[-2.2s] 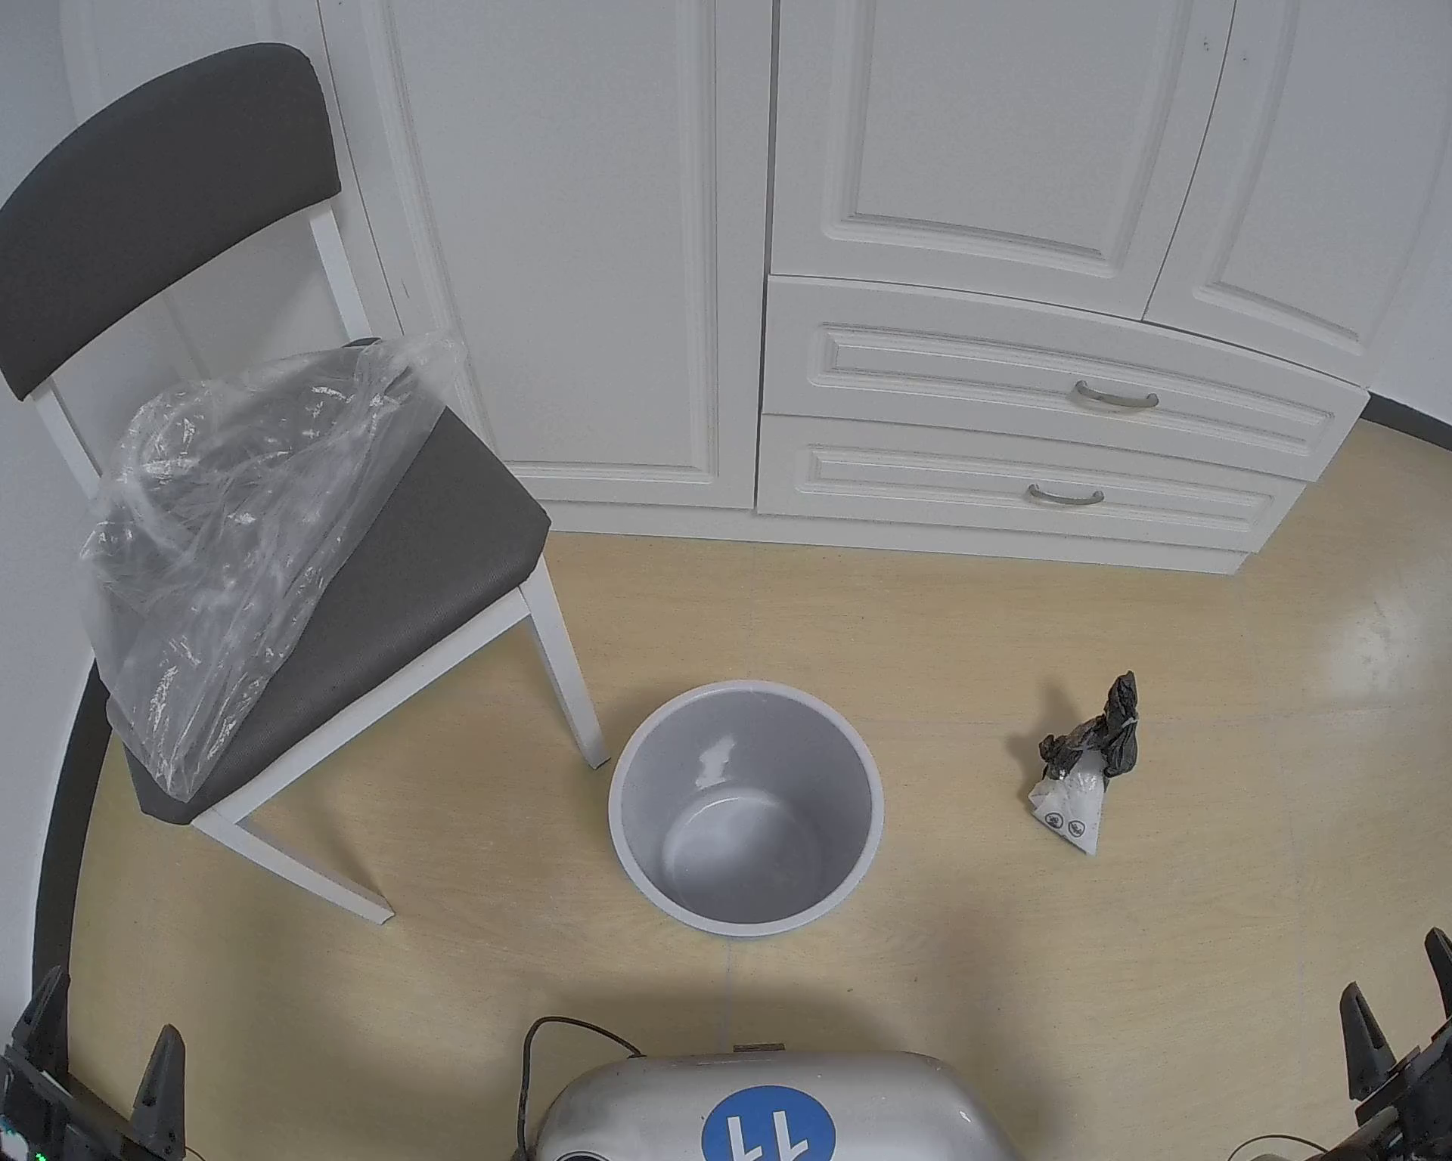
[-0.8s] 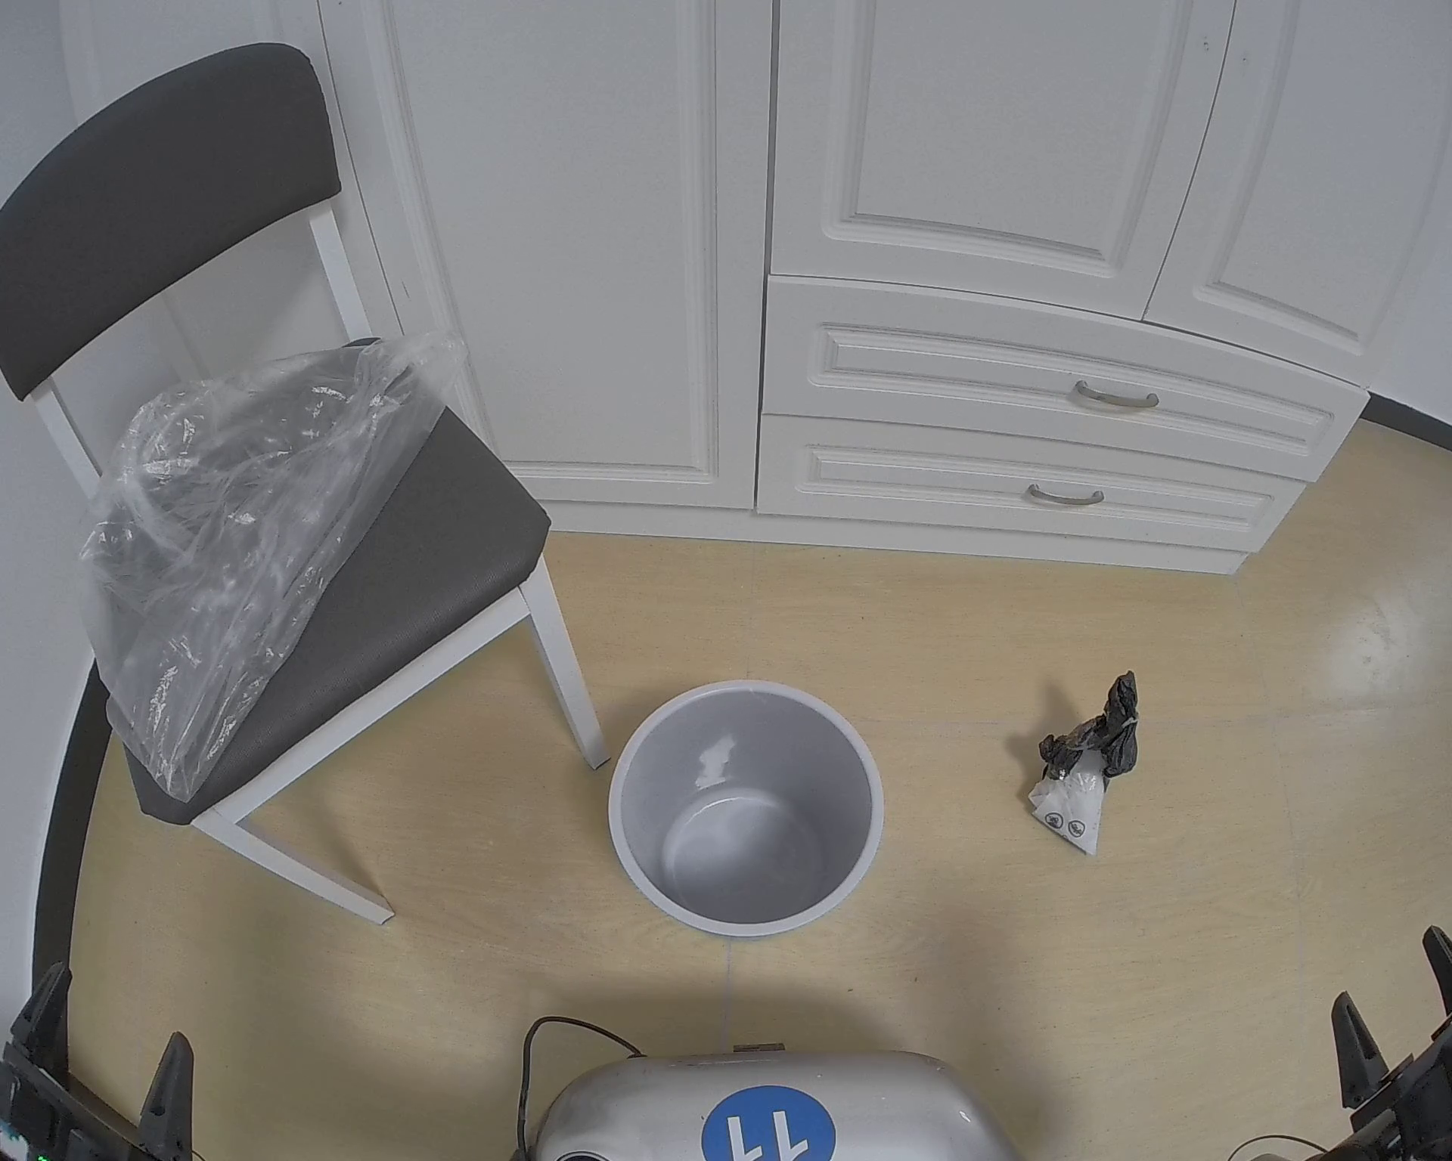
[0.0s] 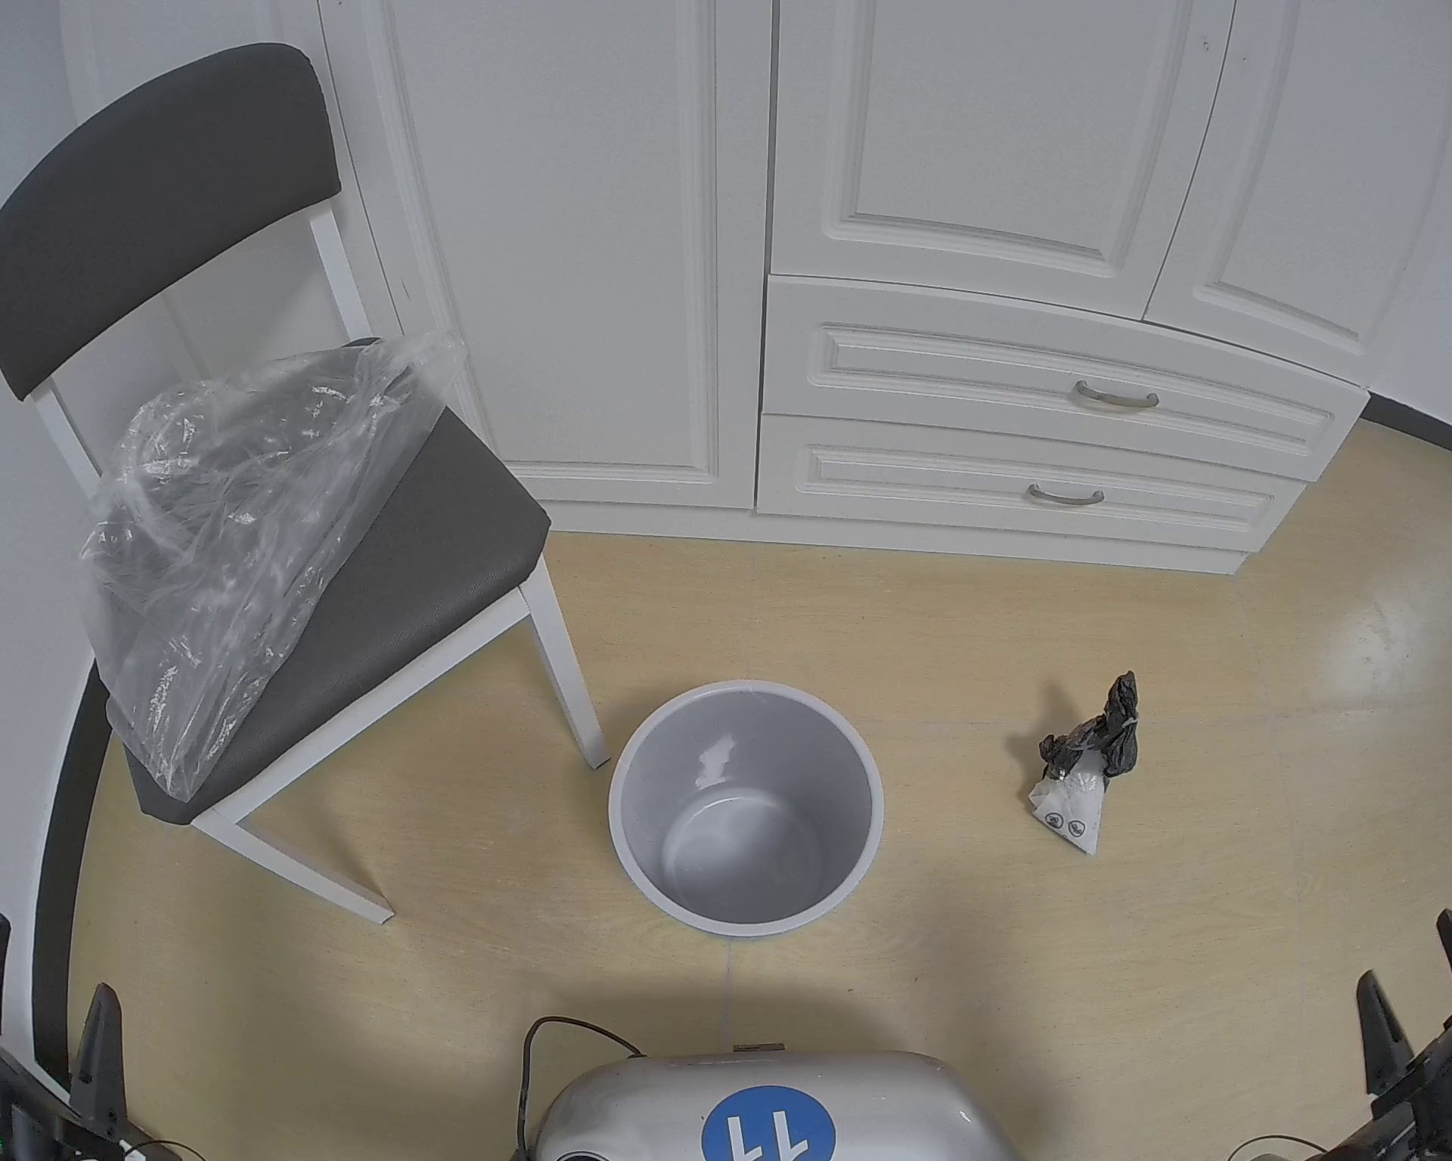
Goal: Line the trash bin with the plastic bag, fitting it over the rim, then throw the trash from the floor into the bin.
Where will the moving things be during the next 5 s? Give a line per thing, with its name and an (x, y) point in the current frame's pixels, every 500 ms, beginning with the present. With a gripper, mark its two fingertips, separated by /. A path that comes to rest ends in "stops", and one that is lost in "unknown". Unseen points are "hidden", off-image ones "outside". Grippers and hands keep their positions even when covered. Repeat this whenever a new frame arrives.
robot's left gripper: (4, 920)/(104, 986) outside/(80, 899) outside/(87, 729) (15, 686)/(129, 741) (75, 762)/(187, 829) (48, 741)/(150, 781) (9, 742)/(98, 764) (56, 742)/(152, 784) (57, 707)/(153, 739) (1, 745)/(79, 749) (28, 762)/(109, 769)
robot's right gripper: (1372, 973)/(1445, 914) (1431, 834)/outside (1393, 617)/outside (1327, 540)/(1402, 563) (1280, 578)/(1364, 590) (1256, 597)/(1345, 606) (1245, 617)/(1334, 620) (1236, 638)/(1327, 636) (1215, 663)/(1310, 655) (1221, 652)/(1315, 645) (1247, 631)/(1336, 626)

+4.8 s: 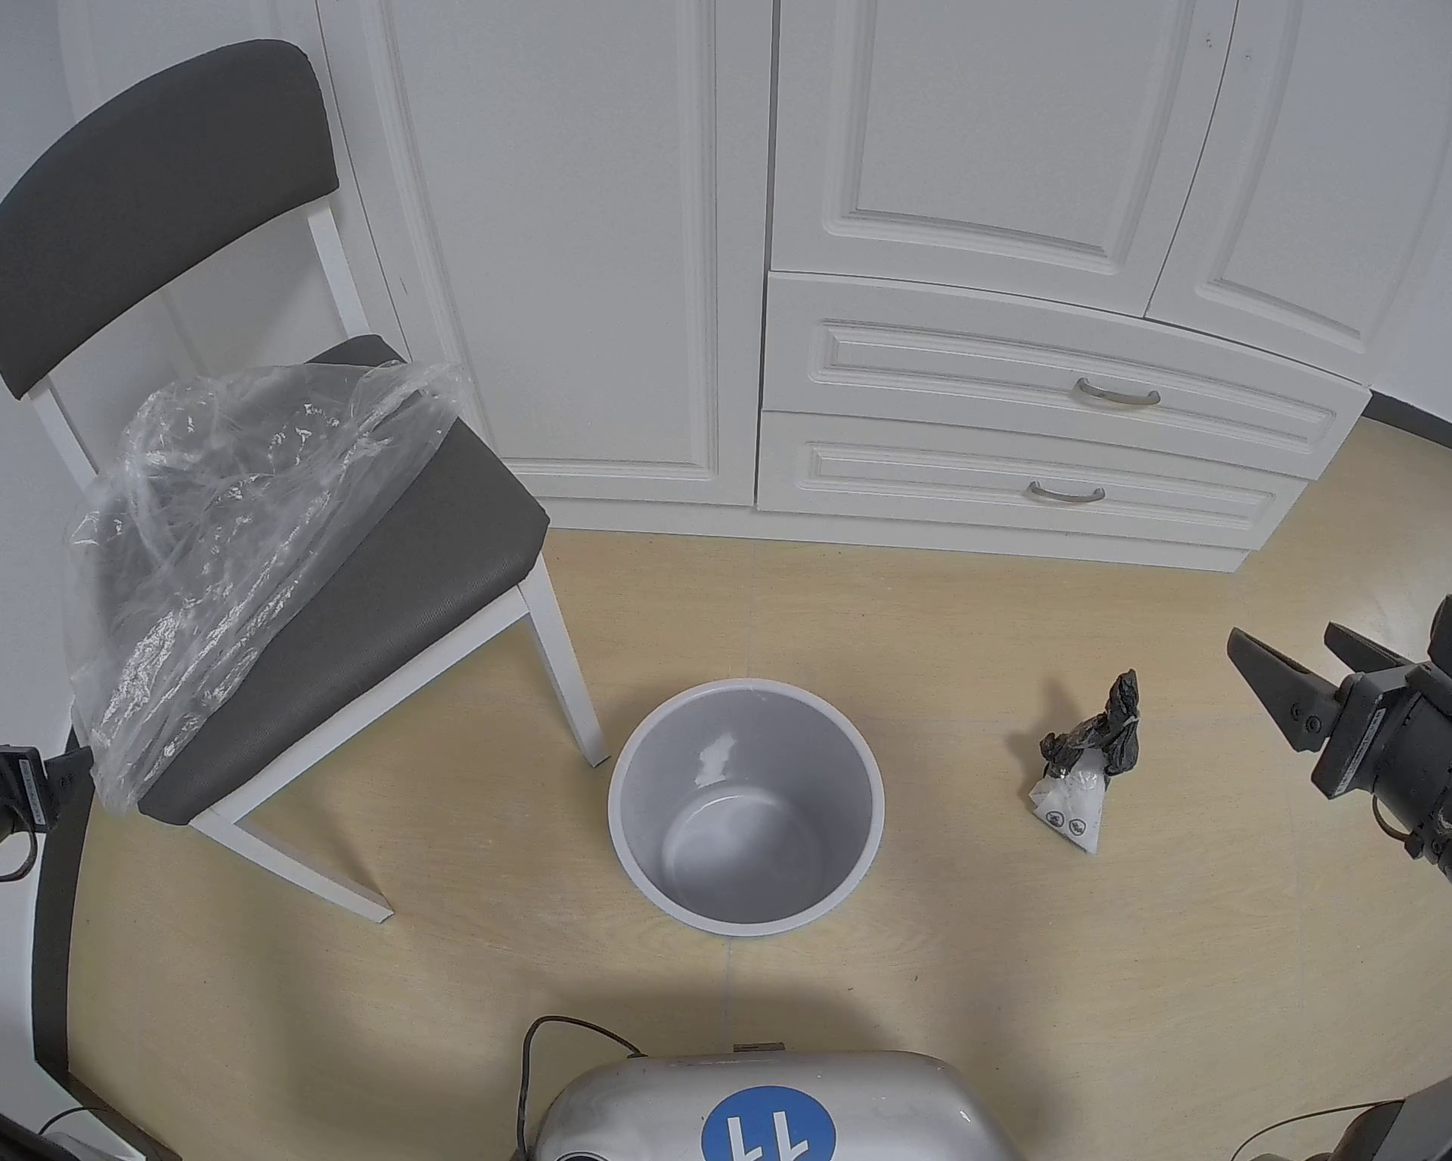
clear plastic bag: (231, 544) (231, 544) (231, 544) (231, 544) (242, 526) (248, 512) stops
robot's left gripper: (11, 755)/(88, 755) (54, 765)/(140, 780) (50, 757)/(133, 768) (55, 789)/(136, 797) (27, 730)/(99, 708) (11, 693)/(81, 667) (40, 748)/(115, 735) (37, 717)/(105, 693) (37, 708)/(101, 677) (69, 695)/(72, 693) (57, 647)/(60, 645)
robot's right gripper: (1240, 636)/(1331, 630) (1248, 635)/(1337, 629) (1236, 647)/(1327, 639) (1231, 647)/(1323, 639) (1241, 636)/(1331, 630) (1240, 631)/(1329, 626) (1233, 635)/(1321, 627) (1216, 647)/(1305, 639) (1213, 648)/(1303, 639) (1221, 644)/(1309, 635) (1226, 659)/(1316, 643)

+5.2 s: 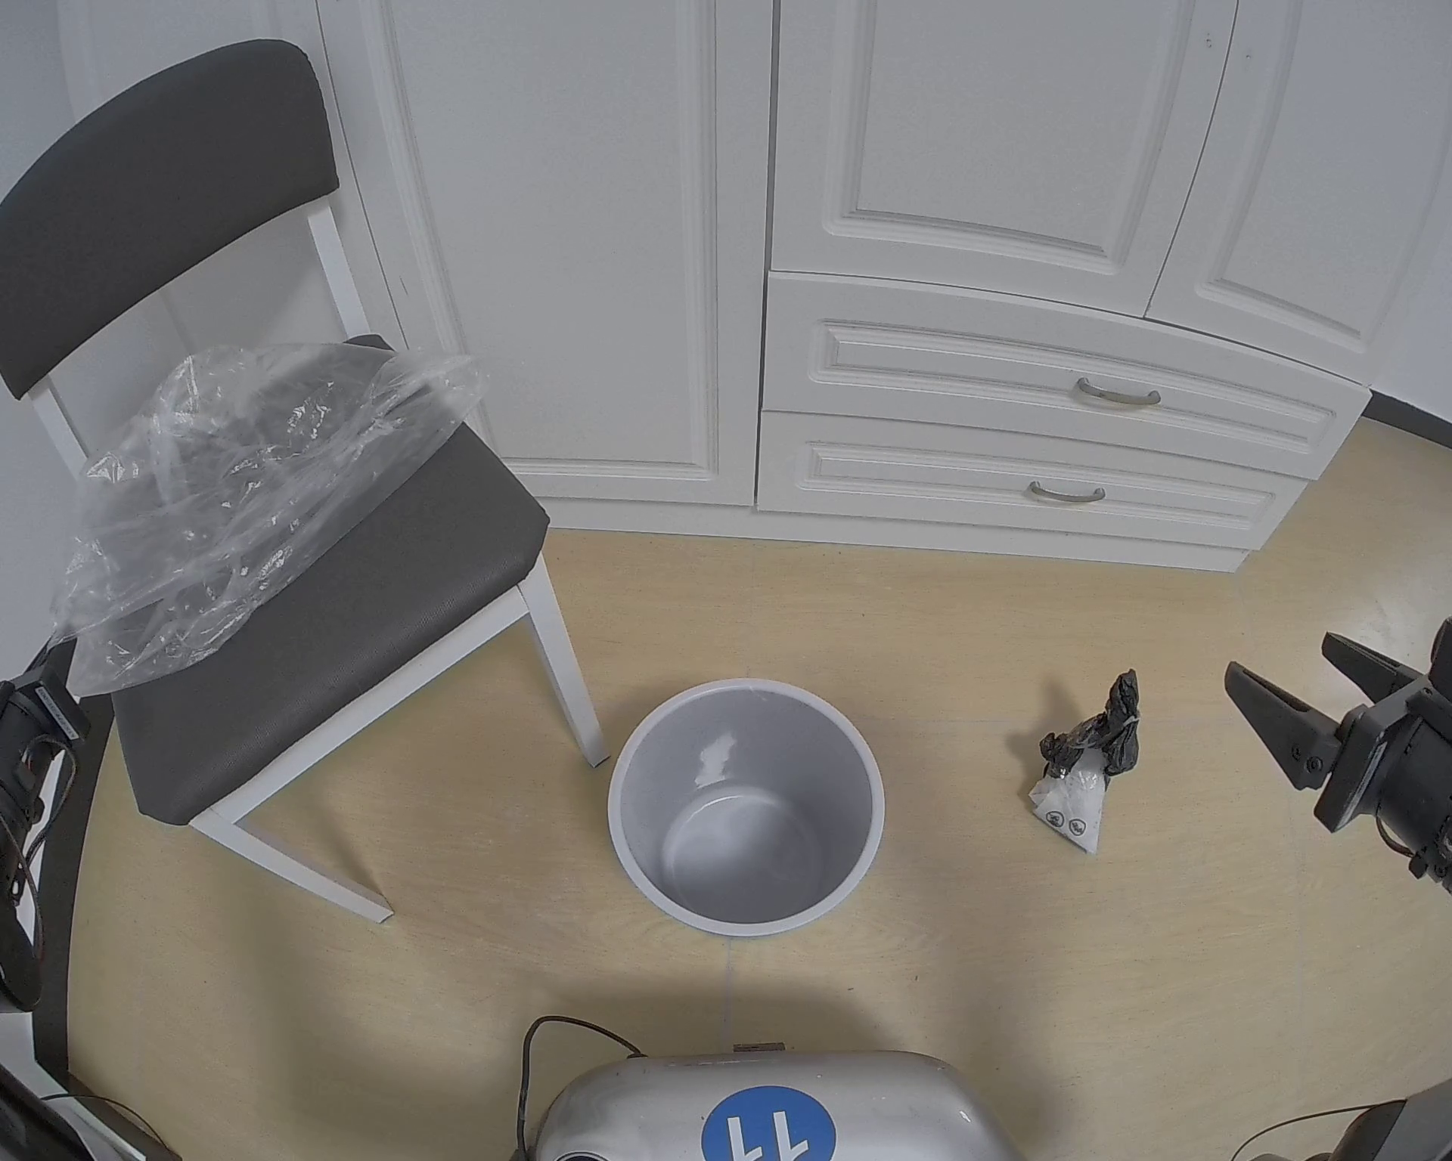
clear plastic bag: (254, 503) (269, 504) (312, 544) (362, 595) (389, 644) (400, 692) (404, 732) (390, 751) (374, 748) (362, 736) (350, 724)
robot's left gripper: (65, 633)/(69, 632) (100, 605)/(104, 604) (220, 643)/(225, 645) (202, 599)/(206, 603) (183, 624)/(185, 630) (146, 630)/(146, 639) (121, 591)/(120, 600) (112, 613)/(110, 624) (33, 524)/(26, 533) (6, 473)/outside outside
robot's right gripper: (1237, 673)/(1328, 643) (1245, 688)/(1338, 647) (1244, 660)/(1335, 614) (1169, 700)/(1261, 634) (1044, 781)/(1156, 702) (964, 833)/(1088, 750) (903, 875)/(1035, 791) (873, 889)/(1008, 813) (849, 912)/(985, 837) (841, 942)/(975, 860) (815, 1059)/(941, 953)

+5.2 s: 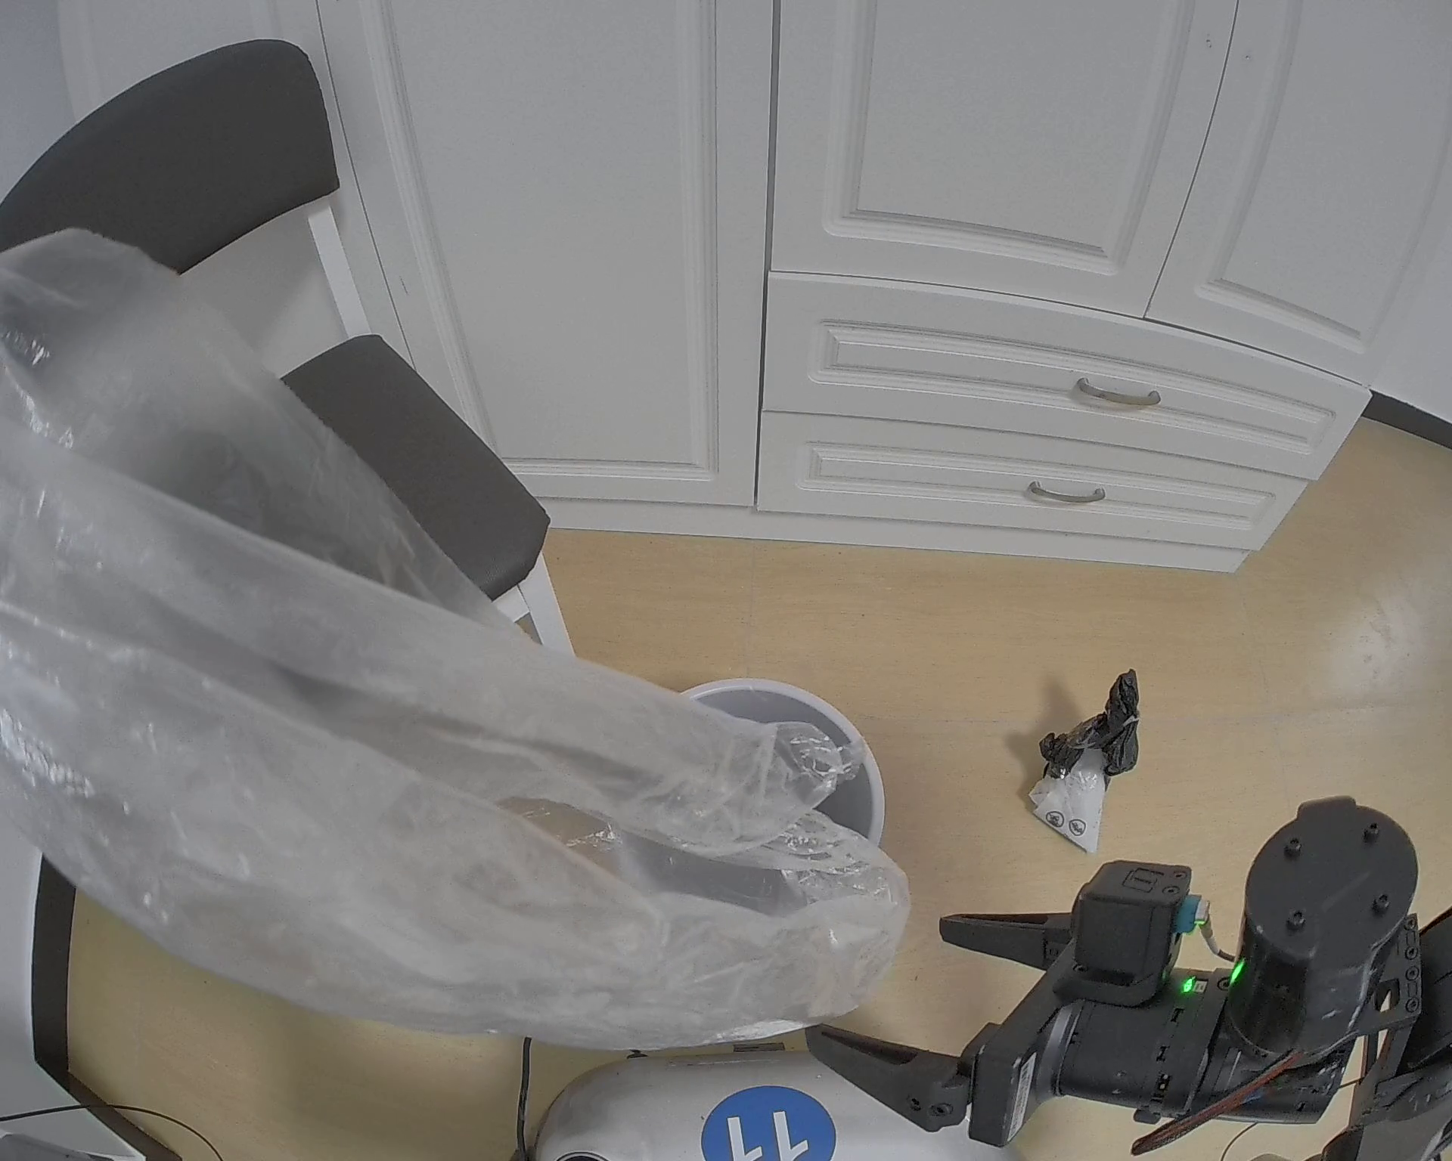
clear plastic bag: (345, 719) (353, 717) (361, 715) (354, 739) (342, 770) (329, 798) (317, 813) (313, 776) (329, 714) (340, 721) (349, 723)
robot's right gripper: (815, 1030)/(944, 927) (1001, 903)/(1104, 789) (1098, 851)/(1147, 741) (818, 794)/(930, 749) (709, 997)/(852, 900) (724, 1145)/(850, 1003) (710, 1054)/(845, 958) (699, 960)/(849, 900) (706, 830)/(862, 810) (767, 837)/(920, 814) (776, 801)/(926, 800)

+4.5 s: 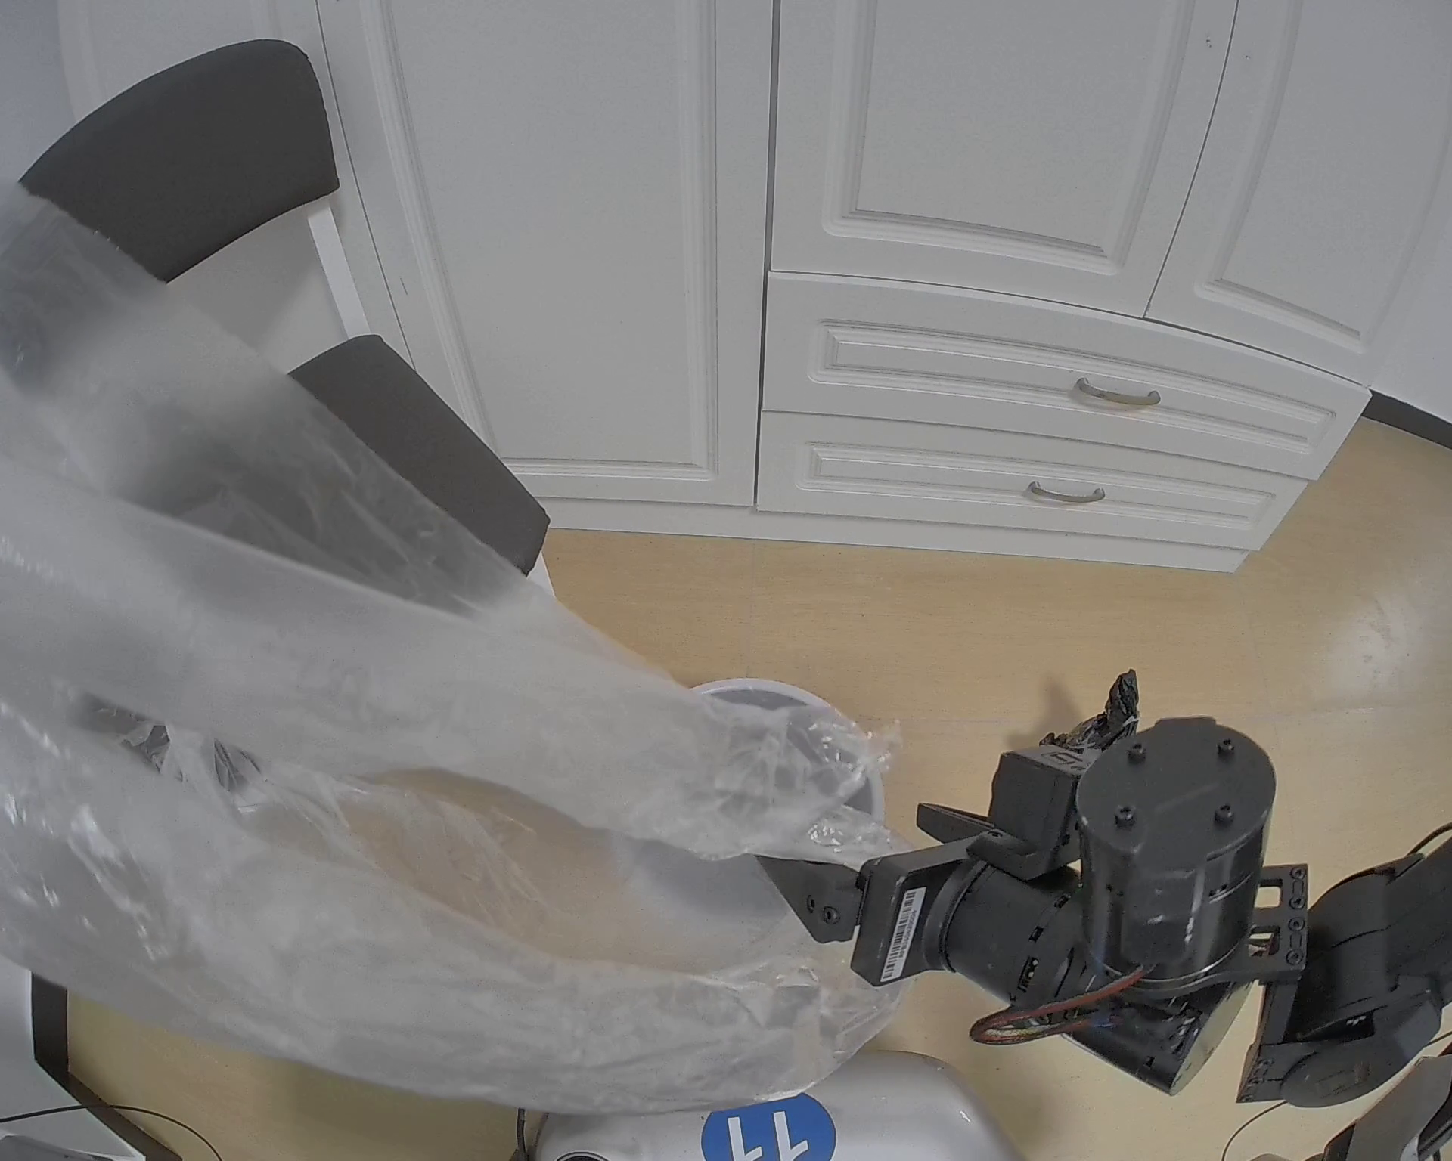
clear plastic bag: (340, 721) (349, 723) (357, 725) (353, 722) (388, 761) (428, 800) (567, 794) (737, 862) (758, 865) (764, 868) (757, 858)
robot's left gripper: outside outside outside outside outside outside (198, 593)/(188, 603) (424, 829)/(425, 838) (367, 811)/(374, 820) (343, 811)/(350, 820) (318, 802)/(325, 810)
robot's right gripper: (767, 837)/(920, 814) (776, 801)/(926, 800) (789, 822)/(938, 814) (785, 829)/(933, 821) (829, 834)/(840, 834) (865, 781)/(872, 781) (965, 710)/(972, 709) (1017, 663)/(1025, 662) (1099, 653)/(1107, 651) (1145, 712)/(1152, 708) (1177, 756)/(1184, 751)

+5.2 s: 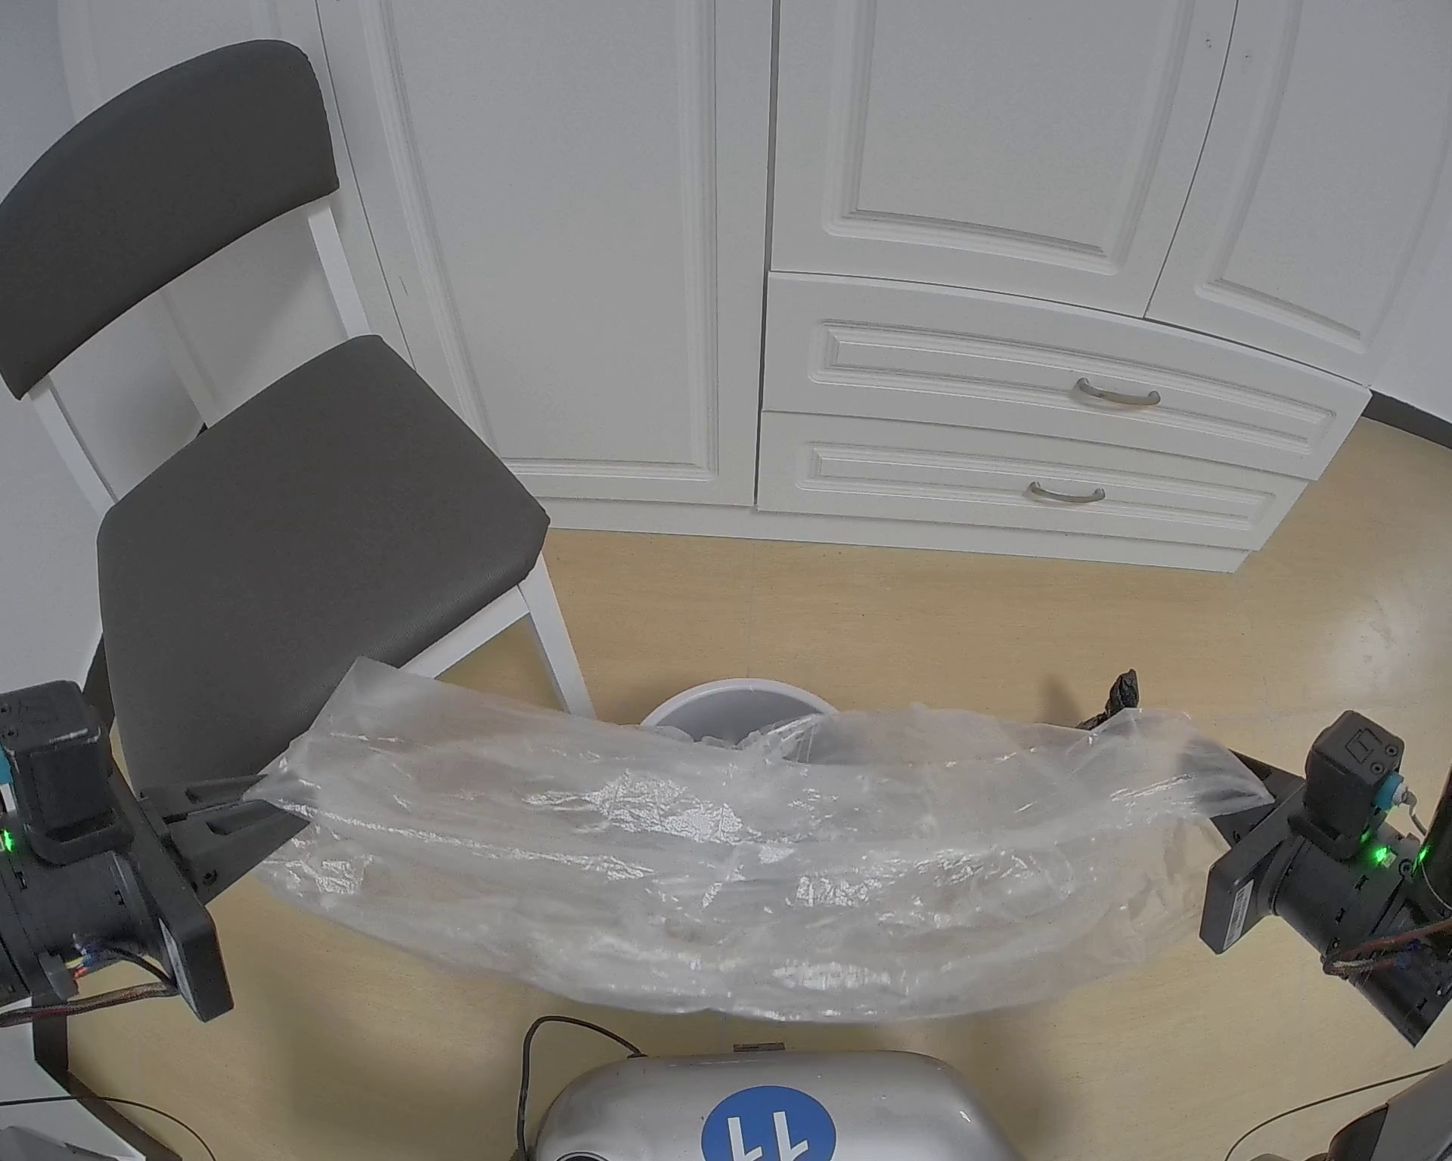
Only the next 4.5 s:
clear plastic bag: (753, 850) (758, 835) (762, 820) (767, 805) (779, 831) (801, 858) (814, 861) (813, 842) (819, 787) (820, 758)
robot's left gripper: (302, 790)/(310, 798) (304, 794)/(311, 803) (311, 796)/(318, 804) (337, 765)/(344, 773) (401, 734)/(409, 741) (515, 711)/(524, 721) (636, 716)/(647, 727) (700, 677)/(710, 686) (683, 610)/(692, 614) (670, 577)/(679, 578)
robot's right gripper: (1188, 756)/(1194, 751) (1214, 744)/(1220, 740) (1231, 737)/(1237, 733) (1226, 737)/(1233, 732) (1186, 720)/(1193, 715) (1133, 702)/(1140, 696) (1083, 713)/(1090, 707) (1005, 658)/(1013, 656) (985, 605)/(993, 606) (981, 551)/(989, 554)

